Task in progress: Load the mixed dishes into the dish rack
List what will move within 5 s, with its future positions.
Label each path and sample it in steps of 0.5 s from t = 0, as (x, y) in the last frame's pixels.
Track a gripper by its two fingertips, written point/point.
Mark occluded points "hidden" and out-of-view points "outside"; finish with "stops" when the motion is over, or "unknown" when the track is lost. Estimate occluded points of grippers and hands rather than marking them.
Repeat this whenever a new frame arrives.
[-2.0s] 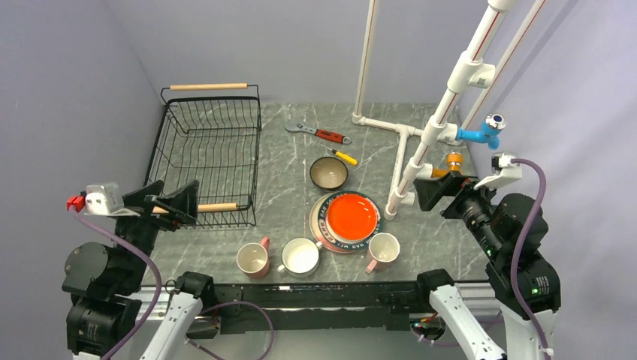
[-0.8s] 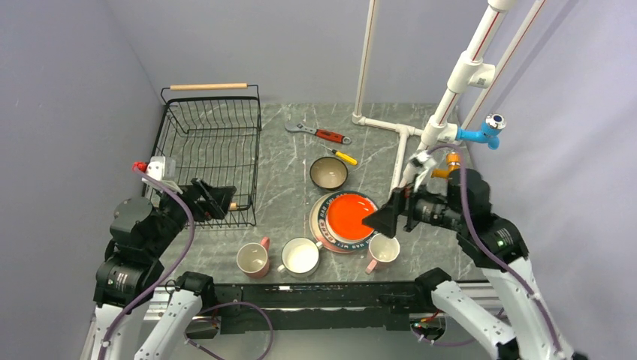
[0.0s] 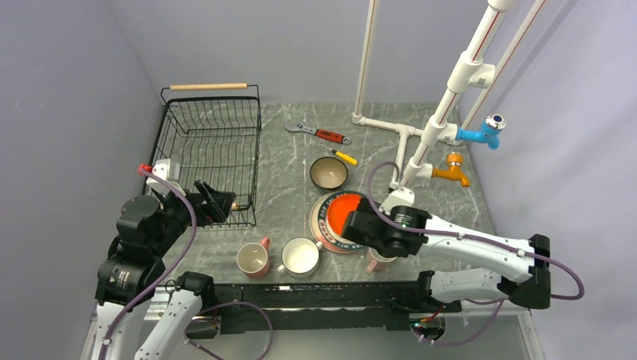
light pink mug: (382, 252) (382, 252) (382, 252) (385, 253) (385, 253) (384, 250) (366, 238) (327, 226) (314, 217) (310, 211) (310, 207)
robot's left gripper: (206, 194)/(234, 192) (209, 197)/(236, 193) (214, 197)/(240, 193) (223, 200)/(247, 197) (230, 201)/(253, 198) (244, 204)/(263, 200) (255, 203)/(270, 200) (285, 207)/(291, 214) (302, 207)/(301, 226) (308, 200)/(310, 218) (314, 202)/(315, 216)
robot's right gripper: (356, 226)/(387, 238) (370, 223)/(392, 244) (366, 230)/(378, 241) (374, 240)/(377, 242) (377, 238)/(379, 240) (380, 235)/(382, 237) (363, 225)/(365, 226) (324, 227)/(325, 226) (319, 219)/(318, 218) (315, 212)/(315, 210) (316, 210)/(315, 209)

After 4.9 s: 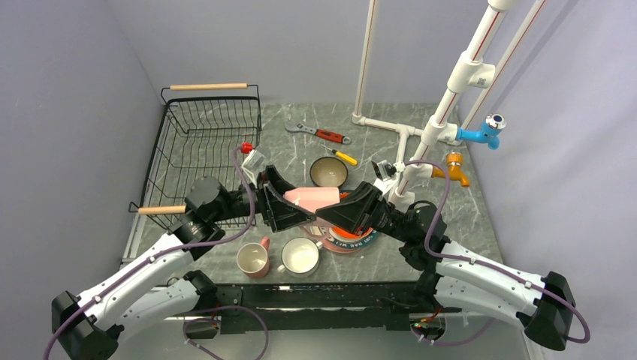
light pink mug: (312, 208) (301, 203) (240, 161) (228, 175) (230, 189) (236, 202) (239, 204) (244, 205) stops
robot's left gripper: (314, 202)/(315, 216) (293, 194)/(304, 207) (220, 153)/(249, 155) (210, 170)/(237, 165) (221, 187)/(244, 178) (225, 202)/(247, 192) (227, 201)/(250, 194) (233, 203)/(256, 197) (234, 205)/(258, 201) (232, 208)/(257, 203) (227, 209)/(256, 204)
robot's right gripper: (316, 210)/(315, 209) (319, 208)/(323, 197) (323, 199)/(338, 196) (322, 198)/(339, 197) (322, 198)/(339, 198) (320, 198)/(338, 198) (320, 198)/(338, 199) (319, 199)/(337, 200) (316, 200)/(334, 201) (289, 210)/(311, 208) (266, 208)/(288, 206)

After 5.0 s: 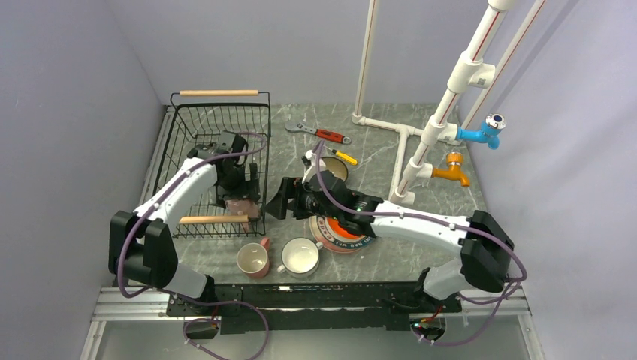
robot's left gripper: (227, 207)/(256, 202) (225, 199)/(250, 197) (227, 199)/(247, 197) (228, 202)/(247, 198) (230, 208)/(249, 204) (228, 209)/(252, 206) (224, 209)/(253, 206) (208, 192)/(239, 188) (202, 206)/(233, 202) (202, 210)/(232, 206) (199, 213)/(229, 209)
robot's right gripper: (265, 208)/(286, 206) (260, 207)/(277, 207) (258, 204)/(274, 205) (257, 204)/(273, 206) (255, 205)/(270, 206) (258, 204)/(274, 205) (270, 203)/(290, 200) (266, 247)/(290, 234) (258, 253)/(282, 246) (263, 255)/(277, 251) (265, 253)/(272, 251)

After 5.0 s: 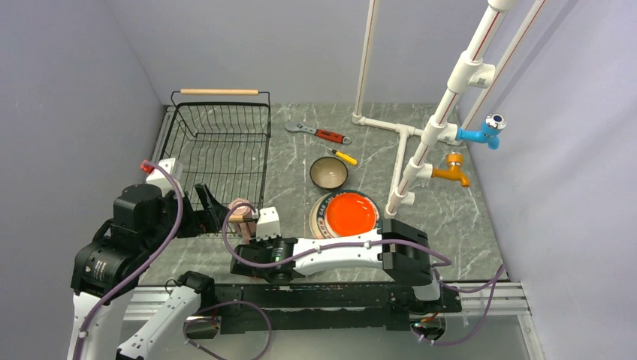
coral mug: (254, 259) (257, 260) (276, 256) (301, 226) (316, 209) (310, 207) (314, 207) (311, 214) (310, 214) (308, 215) (299, 208)
robot's left gripper: (199, 213)/(229, 209) (197, 216)/(228, 212) (204, 212)/(234, 211) (246, 194)/(263, 215) (299, 200)/(306, 239) (306, 197)/(316, 233) (293, 193)/(308, 228) (302, 194)/(312, 230) (307, 200)/(313, 228) (304, 200)/(310, 231) (292, 196)/(302, 226)
robot's right gripper: (265, 253)/(272, 251) (266, 253)/(270, 252) (284, 249)/(287, 248) (311, 218)/(314, 218) (324, 210)/(325, 213) (316, 214)/(317, 216) (317, 216)/(317, 218) (315, 222)/(315, 224) (314, 223)/(314, 225) (311, 220)/(311, 226) (315, 206)/(313, 229)

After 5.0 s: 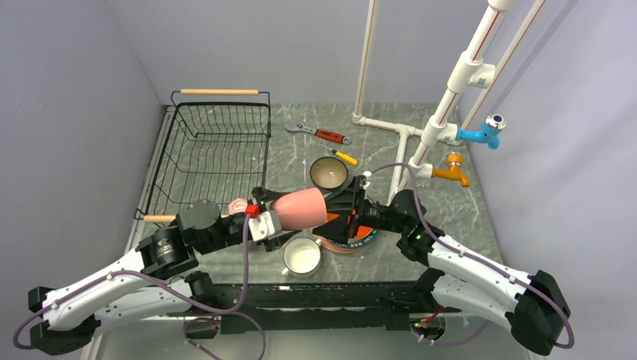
coral mug: (301, 210) (272, 157) (221, 162) (218, 193) (213, 209) (215, 216) (218, 218) stops
robot's left gripper: (292, 196)/(302, 227) (255, 154)/(277, 175) (205, 160)/(232, 164) (205, 199)/(231, 199) (201, 209)/(227, 208) (202, 220)/(227, 217) (202, 224)/(231, 220) (200, 213)/(230, 208) (206, 212)/(225, 209) (205, 214)/(230, 211) (200, 201)/(231, 197)
robot's right gripper: (315, 207)/(313, 229) (327, 206)/(328, 227) (333, 210)/(335, 229) (331, 208)/(337, 218) (323, 219)/(332, 223) (320, 221)/(330, 224) (320, 220)/(331, 223) (320, 220)/(330, 223) (319, 220)/(330, 223) (317, 221)/(328, 225) (299, 243)/(316, 238)

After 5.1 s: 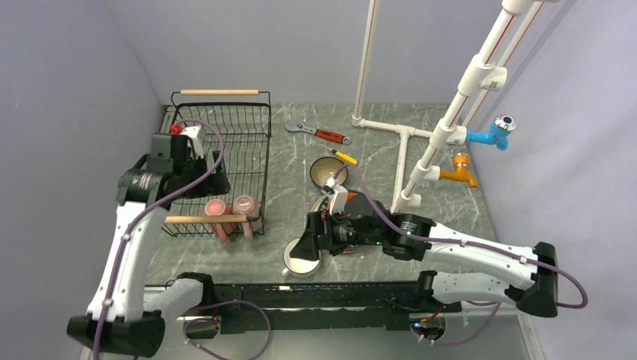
white two-handled cup: (302, 257) (302, 257) (302, 257) (304, 257) (307, 254) (290, 249) (266, 240) (259, 226) (261, 218) (262, 214) (263, 209)
robot's left gripper: (198, 191)/(230, 186) (221, 198)/(247, 197) (216, 207)/(243, 207) (211, 207)/(239, 209) (214, 207)/(241, 209) (231, 205)/(253, 206) (246, 199)/(259, 206) (240, 203)/(248, 204) stops
robot's right gripper: (291, 252)/(312, 245) (277, 249)/(307, 249) (276, 250)/(300, 253) (285, 252)/(293, 253) (288, 251)/(290, 251) (268, 250)/(270, 250) (252, 246)/(253, 245) (250, 234)/(250, 233) (254, 226)/(254, 225) (254, 225)/(254, 224) (255, 213)/(255, 212)

